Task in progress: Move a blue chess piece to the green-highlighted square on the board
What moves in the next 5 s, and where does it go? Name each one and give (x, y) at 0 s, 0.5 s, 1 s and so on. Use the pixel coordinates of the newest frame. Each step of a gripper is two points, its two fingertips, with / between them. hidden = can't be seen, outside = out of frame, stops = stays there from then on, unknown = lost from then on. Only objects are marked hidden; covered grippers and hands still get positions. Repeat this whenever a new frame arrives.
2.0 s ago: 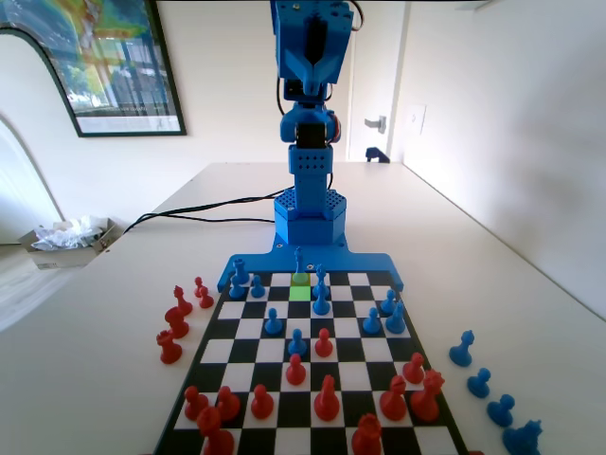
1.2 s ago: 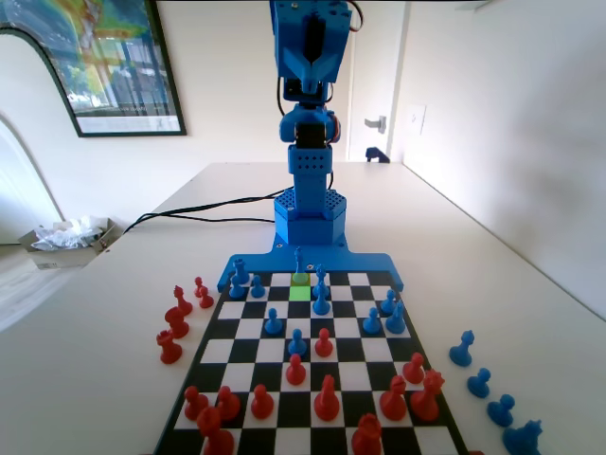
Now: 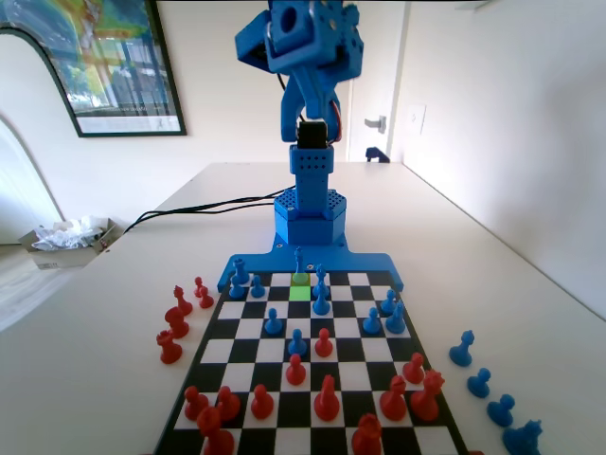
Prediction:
gripper: (322, 149)/(322, 149) (327, 181)/(325, 182) (317, 225)/(314, 231) (312, 254)/(308, 260) (310, 260)/(307, 266) (307, 265)/(303, 271) (304, 271)/(300, 276) (305, 273)/(301, 279) (304, 273)/(302, 276) (308, 257)/(307, 260) (303, 260)/(301, 262)

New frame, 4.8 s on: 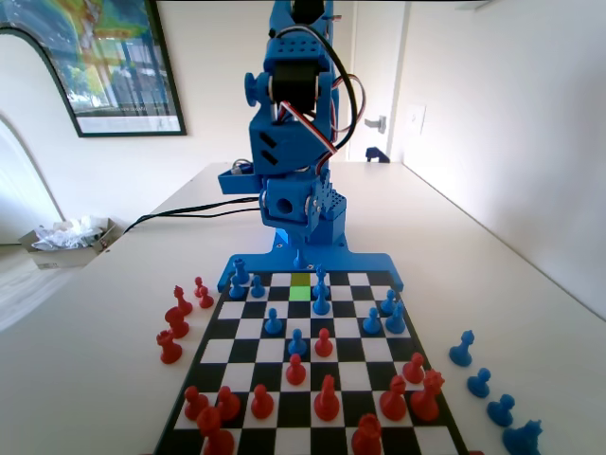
blue chess king: (299, 251) (301, 264) (299, 274) (298, 281) stops
gripper: (305, 256)/(303, 259) (304, 274)/(303, 277) (302, 285)/(300, 287) (301, 289)/(299, 291) (302, 286)/(297, 294) (303, 271)/(297, 279) (309, 243)/(309, 243) (329, 174)/(329, 174) (327, 109)/(327, 109) (325, 132)/(325, 132) (326, 122)/(326, 122)

